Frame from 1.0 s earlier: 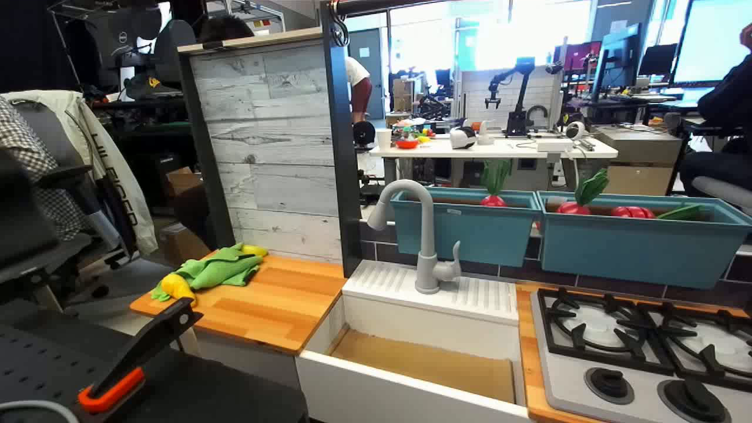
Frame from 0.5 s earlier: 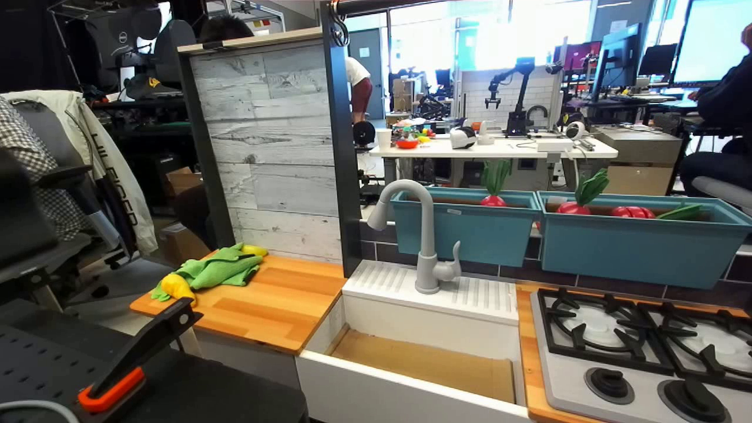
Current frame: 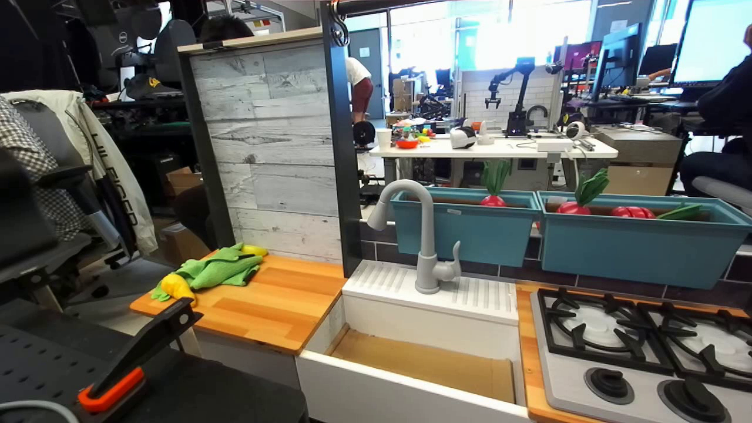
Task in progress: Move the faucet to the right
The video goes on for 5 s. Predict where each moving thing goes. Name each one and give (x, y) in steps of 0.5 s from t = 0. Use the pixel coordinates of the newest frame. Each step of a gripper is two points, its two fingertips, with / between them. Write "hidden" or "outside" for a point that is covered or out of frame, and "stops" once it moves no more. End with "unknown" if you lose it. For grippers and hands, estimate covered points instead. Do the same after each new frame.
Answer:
gripper: (102, 22)/(58, 39) (214, 115)/(171, 116) (307, 175)/(271, 162) (354, 187)/(324, 171) (393, 187)/(366, 170) (400, 197)/(379, 177) (398, 205)/(383, 189) (398, 205)/(386, 192) (392, 201)/(386, 194) (392, 204)/(385, 197) (397, 213)/(387, 206)

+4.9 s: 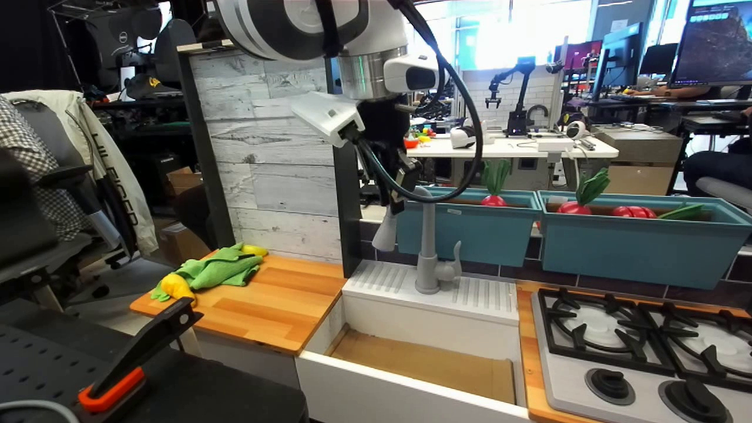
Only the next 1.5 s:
gripper: (397, 213)/(387, 206) (424, 221)/(410, 213) (442, 226)/(407, 208) (384, 186)/(335, 167)

